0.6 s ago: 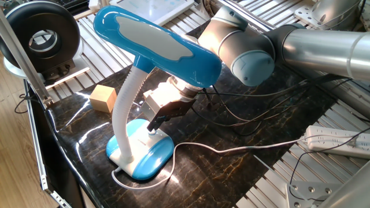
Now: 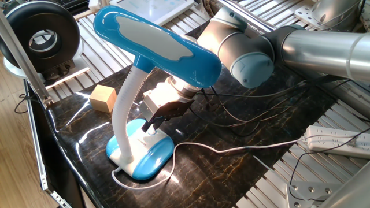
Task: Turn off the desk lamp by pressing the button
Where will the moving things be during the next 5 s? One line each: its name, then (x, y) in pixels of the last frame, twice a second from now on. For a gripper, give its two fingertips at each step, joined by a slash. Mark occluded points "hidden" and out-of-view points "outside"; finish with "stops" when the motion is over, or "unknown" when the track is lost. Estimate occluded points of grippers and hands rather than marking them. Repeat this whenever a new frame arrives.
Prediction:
robot gripper: (144, 131)/(155, 128) (142, 131)/(153, 129) (140, 132)/(151, 130) (139, 133)/(150, 131) (140, 134)/(151, 132) (141, 135)/(153, 133) (142, 133)/(154, 131) (144, 126)/(156, 124) (149, 116)/(159, 114) (158, 107)/(164, 107) (178, 99)/(182, 100)

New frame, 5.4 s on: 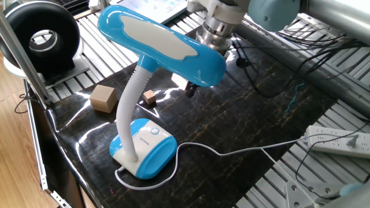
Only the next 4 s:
robot gripper: (186, 95)/(190, 96) (197, 89)/(201, 90) (202, 86)/(206, 87) (204, 85)/(208, 86) (205, 84)/(210, 85) (206, 83)/(211, 84) (214, 84)/(219, 85) stops

